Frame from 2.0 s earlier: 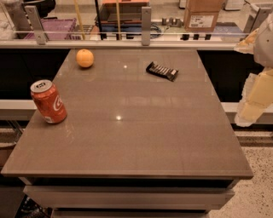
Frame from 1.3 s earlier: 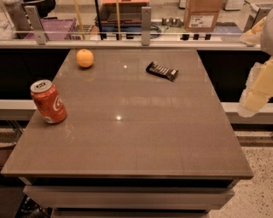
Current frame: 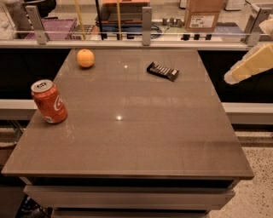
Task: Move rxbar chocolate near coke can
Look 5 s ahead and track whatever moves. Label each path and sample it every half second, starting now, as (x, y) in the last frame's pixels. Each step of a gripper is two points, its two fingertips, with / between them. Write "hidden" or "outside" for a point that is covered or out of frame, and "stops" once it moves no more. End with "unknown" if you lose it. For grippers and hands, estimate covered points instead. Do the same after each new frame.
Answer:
robot gripper with cream fingers: (229, 79)/(260, 26) (224, 75)/(255, 28) (220, 76)/(250, 31) (207, 79)/(235, 40) (198, 80)/(224, 45) (189, 82)/(214, 49) (181, 83)/(204, 52) (177, 83)/(199, 53) (174, 83)/(194, 54) (170, 83)/(189, 56) (166, 83)/(184, 57)

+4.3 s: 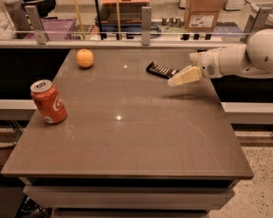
black chocolate rxbar: (162, 72) (162, 72) (162, 72) (162, 72) (162, 72) (162, 71) (163, 71) (163, 71) (163, 71) (163, 68) (164, 66)
robot gripper with cream fingers: (171, 83)/(190, 55) (167, 83)/(186, 57) (163, 83)/(181, 59) (159, 81)/(175, 61) (160, 77)/(170, 64) (160, 74)/(167, 65) (160, 73)/(165, 66) (160, 73)/(165, 66) (160, 73)/(165, 66) (161, 71)/(167, 63) (163, 69)/(168, 60)

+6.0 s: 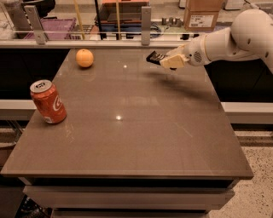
black chocolate rxbar: (163, 61) (161, 60) (155, 64) (146, 70) (136, 75) (125, 85) (115, 93) (106, 99) (97, 105) (89, 111) (85, 113)
robot gripper with cream fingers: (162, 63)/(167, 54) (160, 63)/(165, 54) (153, 67)/(158, 57) (144, 73)/(149, 62) (135, 79)/(140, 68) (124, 89)/(128, 77) (113, 97)/(119, 84) (105, 103)/(110, 90) (96, 109)/(102, 96) (87, 115)/(94, 102) (84, 117)/(90, 104)

